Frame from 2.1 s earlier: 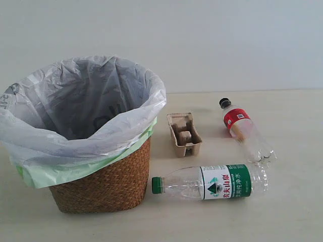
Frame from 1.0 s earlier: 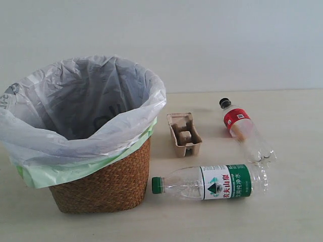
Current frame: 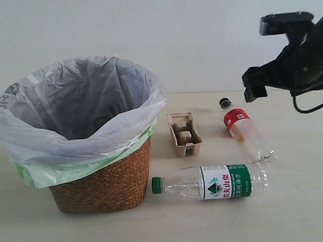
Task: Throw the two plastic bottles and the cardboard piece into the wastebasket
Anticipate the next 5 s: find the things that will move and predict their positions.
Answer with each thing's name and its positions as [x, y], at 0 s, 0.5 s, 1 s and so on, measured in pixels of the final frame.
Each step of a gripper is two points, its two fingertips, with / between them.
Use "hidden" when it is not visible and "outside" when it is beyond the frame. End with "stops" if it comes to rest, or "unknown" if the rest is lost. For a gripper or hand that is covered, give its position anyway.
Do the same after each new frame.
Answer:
clear bottle with red label: [247, 132] [247, 132] [247, 126] [259, 62] [246, 14] [185, 18] [180, 25] [243, 29] [130, 6] [239, 14] [156, 6]
robot's right gripper: [247, 98]/[288, 93] [234, 134]/[267, 128] [239, 144]/[255, 141] [245, 74]/[264, 70] outside [147, 29]/[169, 32] [163, 40]/[185, 34] [227, 42]/[252, 32] outside [211, 27]/[234, 15] outside

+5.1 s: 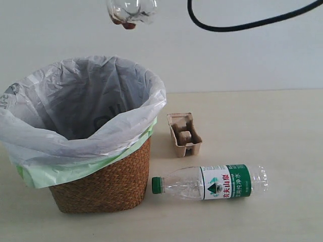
clear bottle with red label: [130, 4] [116, 79] [106, 140] stops
clear bottle with green label: [210, 183] [210, 183] [210, 183] [210, 183] [211, 181] [222, 176] [242, 112] [237, 26] [128, 2] [191, 11] [254, 20]
robot's right gripper: outside [89, 17]/[145, 20] [220, 118]/[254, 79] [234, 196]/[232, 147] [228, 209]/[226, 163] [247, 205]/[245, 179] [269, 136]/[283, 111] [228, 13]/[259, 13] outside [162, 20]/[193, 8] [224, 24]/[255, 30]

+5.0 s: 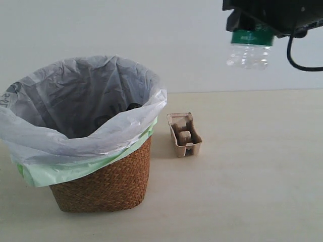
clear bottle with red label: [106, 141] [106, 141] [106, 141] [106, 141] [106, 141] [105, 139] [97, 134] stops
clear bottle with green label: [254, 20] [118, 4] [241, 8] [150, 5] [91, 63] [61, 122] hidden hidden hidden hidden hidden
robot's right gripper: [224, 24]/[255, 30] outside [230, 5]/outside outside outside [96, 14]/[156, 6] [193, 44]/[242, 42] [180, 98]/[222, 99] [175, 125]/[213, 126] [164, 134]/[200, 133] [178, 142]/[190, 140]

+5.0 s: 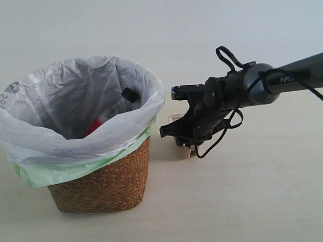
brown molded cardboard piece: [185, 136] [159, 88] [134, 39] [157, 15] [207, 19] [124, 3] [231, 15] [194, 24] [97, 117] hidden hidden
robot's right gripper: [178, 142]/[190, 140] [201, 53]/[216, 52] [183, 37]/[199, 41] [165, 35]/[181, 33] [195, 36]/[213, 35] outside [221, 26]/[239, 20] [176, 32]/[195, 35] outside [148, 51]/[199, 44] [252, 50]/[254, 49]

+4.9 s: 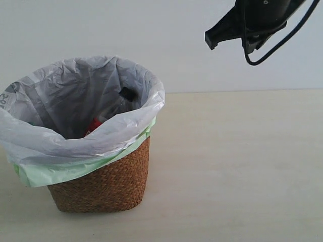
robot's right gripper: [249, 47]/[253, 45] [292, 65]/[294, 65] outside outside outside outside outside outside outside stops

